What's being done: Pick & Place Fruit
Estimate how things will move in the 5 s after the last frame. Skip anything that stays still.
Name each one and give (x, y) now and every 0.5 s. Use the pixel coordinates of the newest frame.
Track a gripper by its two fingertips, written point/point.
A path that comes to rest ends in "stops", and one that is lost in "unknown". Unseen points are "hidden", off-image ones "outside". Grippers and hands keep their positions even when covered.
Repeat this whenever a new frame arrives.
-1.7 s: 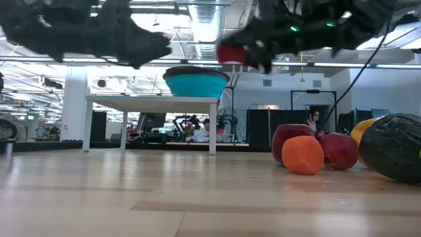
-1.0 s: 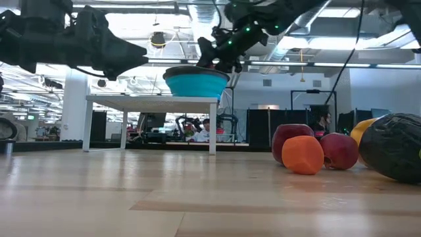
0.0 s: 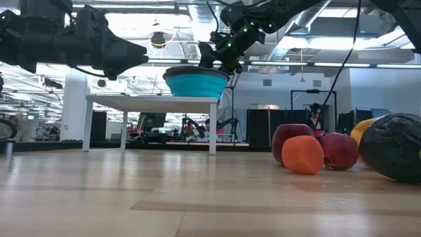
dark red apple: (293, 145) (293, 145) (293, 145) (293, 145) (291, 145) (268, 140) (235, 108) (204, 60) (195, 51) (198, 69) (194, 70)
robot's right gripper: (195, 73)/(210, 78) (196, 37)/(208, 39) (247, 57)/(257, 62) (294, 67)/(276, 81) (319, 120)/(269, 121) (298, 150)/(264, 146) (175, 90)/(175, 98) (180, 21)/(188, 35) (192, 50)/(202, 59) (192, 57)/(205, 68) (194, 51)/(207, 62)

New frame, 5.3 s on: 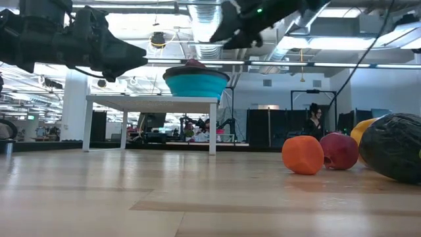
orange fruit: (303, 155) (303, 155) (303, 155) (303, 155) (304, 155) (279, 111) (214, 1) (181, 36) (170, 62) hidden hidden
robot's left gripper: (148, 60)/(147, 53) (175, 66)/(172, 60) (250, 86)/(244, 77) (296, 127)/(290, 127) (307, 146)/(310, 151) (306, 129)/(309, 129) (217, 2)/outside (169, 40)/(175, 39) (174, 68)/(179, 67) (174, 76)/(180, 75) (171, 70)/(182, 68)
robot's right gripper: (210, 41)/(222, 48) (266, 91)/(282, 97) (284, 82)/(303, 90) (286, 78)/(305, 88) (285, 80)/(304, 90) (285, 80)/(304, 90) (277, 97)/(297, 104) (246, 93)/(265, 97) (239, 100)/(256, 103) (239, 100)/(255, 103) (239, 98)/(255, 99)

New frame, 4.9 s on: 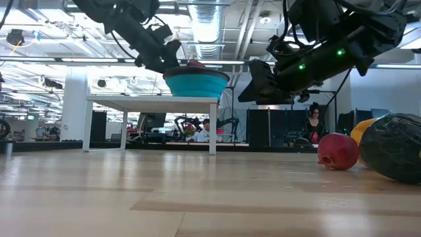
red pomegranate: (338, 151) (338, 151) (338, 151) (338, 151) (339, 152) (343, 152) (343, 152) (343, 152) (340, 152) (307, 149) (204, 114)
robot's left gripper: (172, 75)/(182, 73) (176, 32)/(182, 23) (192, 41)/(192, 31) (200, 64)/(199, 55) (180, 96)/(180, 90) (158, 119)/(157, 116) (125, 100)/(122, 93) (124, 96)/(122, 89) stops
robot's right gripper: (239, 100)/(255, 104) (271, 59)/(273, 63) (352, 70)/(319, 85) (363, 138)/(320, 134) (366, 163)/(321, 157) (295, 154)/(286, 156) (224, 111)/(224, 111) (325, 98)/(300, 111) (358, 145)/(319, 150) (346, 154)/(321, 154) (167, 103)/(167, 109)

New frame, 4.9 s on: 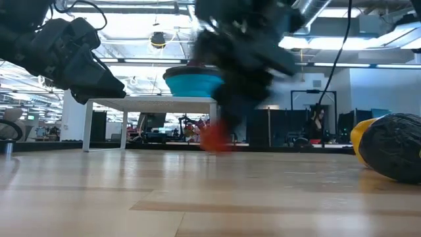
red pomegranate: (216, 137) (157, 22) (208, 45) (218, 63) (215, 74) hidden hidden hidden hidden hidden hidden
yellow bell pepper: (376, 144) (376, 144) (376, 144) (376, 144) (376, 144) (376, 144) (376, 144) (376, 144) (377, 138) (350, 126) (261, 72)
robot's left gripper: (126, 94)/(124, 88) (125, 95)/(124, 88) (126, 95)/(124, 89) (126, 95)/(125, 89) (126, 95)/(125, 88) (126, 94)/(125, 88) (128, 90)/(127, 83) (134, 77)/(133, 69) (141, 83)/(142, 76) (143, 79)/(144, 71) (159, 38)/(158, 28)
robot's right gripper: (221, 138)/(213, 139) (150, 21)/(159, 28) (199, 46)/(207, 51) (211, 65)/(220, 69) (211, 68)/(223, 73) (212, 46)/(224, 50) (273, 68)/(277, 69) (402, 73)/(366, 88) outside/(369, 127) (393, 149)/(346, 148) (231, 62)/(236, 78)

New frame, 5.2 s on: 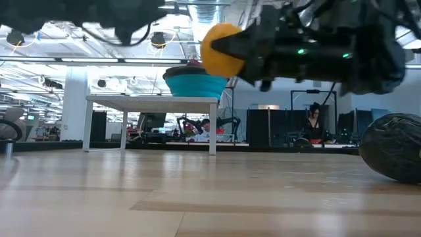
yellow bell pepper: (225, 51) (182, 28) (168, 38) (169, 37) (169, 34) (171, 26) (177, 9) (176, 50) (180, 65) stops
robot's left gripper: (167, 12)/(165, 2) (185, 9)/outside (184, 31)/(183, 12) (182, 40)/(174, 25) (182, 39)/(174, 26) (180, 33)/(171, 17) (177, 1)/outside (176, 55)/(186, 49) (176, 64)/(189, 57) (168, 52)/(181, 44) (170, 42)/(179, 32)
robot's right gripper: (211, 47)/(218, 65) (169, 26)/(179, 44) (156, 36)/(168, 51) (156, 35)/(168, 50) (155, 36)/(167, 51) (168, 97)/(181, 105) (166, 91)/(178, 101) (165, 86)/(178, 96) (168, 92)/(179, 99) (167, 92)/(179, 99) (180, 101)/(190, 105)

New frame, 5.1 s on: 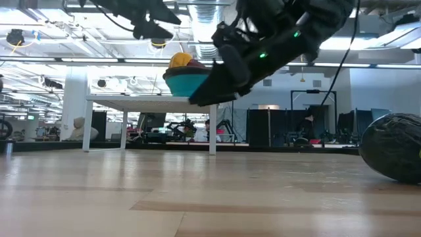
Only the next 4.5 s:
dark avocado: (403, 147) (403, 147) (403, 147) (382, 139) (360, 130) (238, 39) (205, 8) (203, 7) (202, 7) (199, 9)
robot's left gripper: (173, 37)/(180, 25) (174, 47)/(166, 26) (181, 89)/(175, 71) (187, 100)/(180, 83) (197, 72)/(187, 60) outside/(202, 16) outside/(206, 11) (202, 1)/(217, 6) (204, 2)/(216, 6) outside/(212, 2)
robot's right gripper: (190, 101)/(198, 104) (270, 103)/(258, 102) (419, 108)/(360, 123) outside/(383, 158) (339, 118)/(317, 141) (220, 15)/(220, 42) outside/(203, 18) outside/(202, 17) outside/(202, 19) outside/(197, 22)

